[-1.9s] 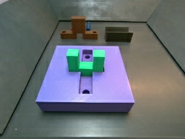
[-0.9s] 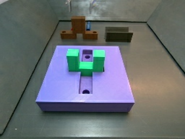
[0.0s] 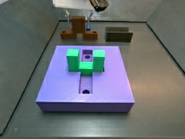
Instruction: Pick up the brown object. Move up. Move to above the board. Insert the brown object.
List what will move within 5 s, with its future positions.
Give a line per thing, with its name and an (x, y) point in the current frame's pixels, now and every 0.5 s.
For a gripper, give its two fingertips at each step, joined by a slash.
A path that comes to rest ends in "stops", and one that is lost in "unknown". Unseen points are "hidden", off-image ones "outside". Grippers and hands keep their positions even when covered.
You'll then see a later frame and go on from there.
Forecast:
brown T-shaped block: (79, 29) (79, 29) (79, 28) (80, 28) (80, 22) hidden hidden hidden hidden hidden (97, 1)
gripper: (87, 24)/(70, 23) (83, 24)/(75, 24) (83, 24)/(75, 24) (83, 24)/(75, 23) (84, 16)/(76, 16) outside outside outside outside outside outside

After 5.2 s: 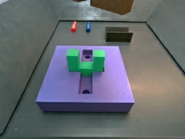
brown T-shaped block: (97, 1) (98, 1) (97, 5) (95, 16) (88, 30) (85, 46) (84, 58) (85, 64) (87, 65) (88, 66) (87, 68)
gripper: outside outside outside outside (87, 14)/(88, 8) (86, 34)/(87, 27) (85, 46)/(86, 38) (87, 54)/(88, 46) (89, 54)/(90, 46) (91, 56)/(92, 48) (88, 58)/(89, 51)

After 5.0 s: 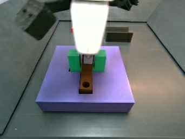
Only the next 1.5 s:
gripper: (88, 58)/(89, 51) (83, 60)/(84, 52) (86, 61)/(87, 52) (86, 60)/(87, 52)

